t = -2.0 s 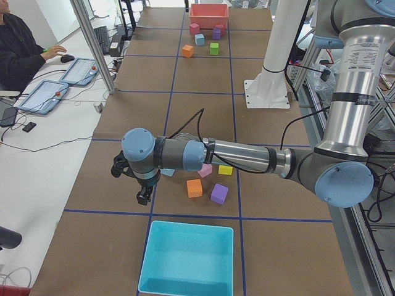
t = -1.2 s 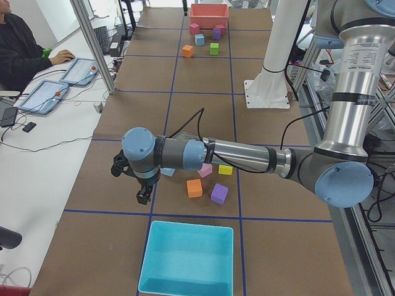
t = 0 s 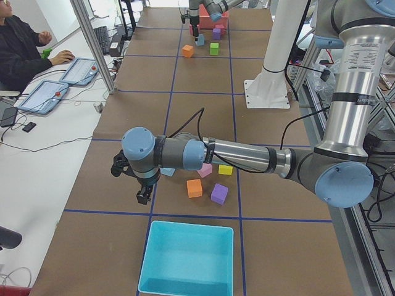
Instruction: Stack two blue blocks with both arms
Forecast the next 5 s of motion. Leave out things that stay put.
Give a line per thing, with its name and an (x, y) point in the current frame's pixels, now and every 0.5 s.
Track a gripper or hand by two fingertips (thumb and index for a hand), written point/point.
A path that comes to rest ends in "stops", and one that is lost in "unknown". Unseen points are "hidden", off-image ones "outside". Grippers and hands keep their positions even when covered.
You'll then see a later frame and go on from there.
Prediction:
light blue block: (199, 40) (199, 40) (199, 40) (199, 40) (199, 40) (197, 42) (195, 46) (196, 57) (197, 68) (197, 75) (198, 77)
hand on the right: (45, 35)/(49, 38) (69, 34)/(73, 34) (92, 33)/(97, 30) (96, 33)/(102, 30) stops
robot's left gripper: (148, 199)/(157, 177) (148, 199)/(157, 177) (148, 199)/(157, 177) (148, 199)/(157, 177) (144, 188)/(151, 167) (146, 173)/(155, 156) (153, 171)/(161, 155) (160, 167)/(166, 152) (160, 167)/(166, 153) (159, 171)/(166, 157) (161, 173)/(168, 159)
robot's right gripper: (196, 41)/(194, 36) (198, 42)/(196, 38) (198, 43)/(196, 38) (198, 44)/(197, 40) (197, 43)/(196, 39) (192, 40)/(191, 36) (193, 53)/(193, 49) (194, 65)/(195, 60) (194, 75)/(195, 71) (195, 79)/(196, 74) (195, 82)/(196, 76)

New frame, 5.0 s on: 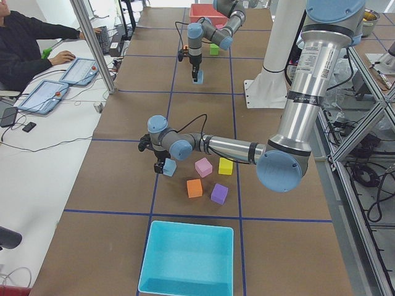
light blue block: (198, 77) (196, 85) (195, 87) stops
light blue block: (168, 167) (168, 167) (168, 167) (168, 166) (168, 165) (167, 164) (172, 132) (178, 94) (187, 82) (192, 79) (193, 80)
hand on the right: (96, 33)/(102, 30) (96, 33)/(102, 30) (96, 33)/(102, 30) (94, 35)/(100, 33) (90, 40)/(96, 39) (86, 45)/(91, 45) stops
robot's left gripper: (161, 173)/(168, 159) (162, 173)/(169, 159) (162, 173)/(169, 159) (162, 173)/(169, 160) (164, 172)/(168, 163) (164, 169)/(168, 161) (161, 140)/(165, 132) (174, 98)/(175, 91) (187, 83)/(187, 77) (190, 84)/(189, 78) (191, 84)/(191, 79)
robot's right gripper: (195, 82)/(196, 77) (193, 89)/(194, 84) (192, 90)/(193, 85) (192, 91)/(193, 86) (191, 91)/(193, 83) (187, 85)/(189, 78) (181, 55)/(182, 48) (173, 28)/(173, 22) (169, 13)/(168, 7) (170, 6)/(169, 1) (171, 6)/(170, 1)

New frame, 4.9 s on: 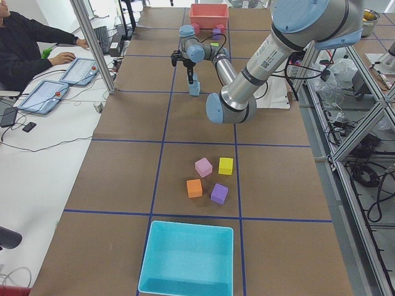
robot's left gripper: (191, 84)/(191, 79) (193, 84)/(193, 79) (193, 85)/(193, 77) (185, 84)/(186, 74) (166, 104)/(170, 92) (155, 147)/(163, 131) (156, 180)/(164, 160) (159, 192)/(166, 171) (161, 196)/(168, 175) stops
robot's right gripper: (171, 6)/(170, 1) (171, 6)/(170, 1) (171, 6)/(170, 1) (171, 7)/(170, 2) (173, 7)/(172, 2) (174, 7)/(172, 2) (173, 6)/(172, 1) (172, 6)/(172, 1) (180, 6)/(179, 1) (188, 7)/(187, 2) (189, 7)/(188, 2)

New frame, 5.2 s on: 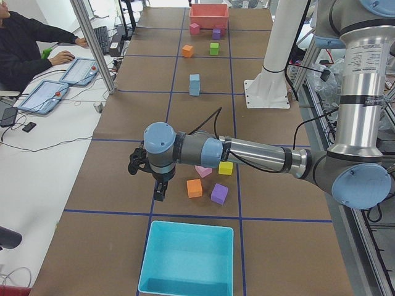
robot's left gripper: (162, 197)/(168, 175) (162, 197)/(168, 175) (161, 196)/(168, 175) (161, 195)/(168, 173) (161, 193)/(168, 172) (161, 192)/(168, 170) stops

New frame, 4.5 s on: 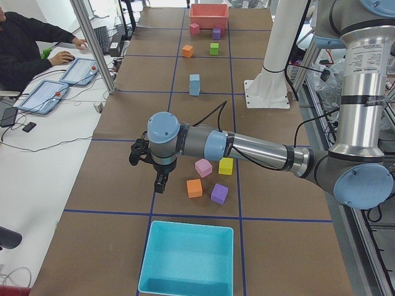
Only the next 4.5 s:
hand on the left: (69, 56)/(75, 57) (69, 56)/(75, 57) (69, 56)/(75, 57) (70, 56)/(75, 57) (70, 56)/(76, 57) (70, 56)/(76, 57) (69, 56)/(75, 57) (67, 56)/(72, 57) (64, 57)/(69, 55) (61, 57)/(65, 54)
robot's left gripper: (161, 189)/(168, 168) (161, 189)/(169, 168) (162, 189)/(169, 168) (162, 189)/(169, 168) (162, 189)/(169, 168) (168, 190)/(174, 168) (172, 188)/(178, 167) stops

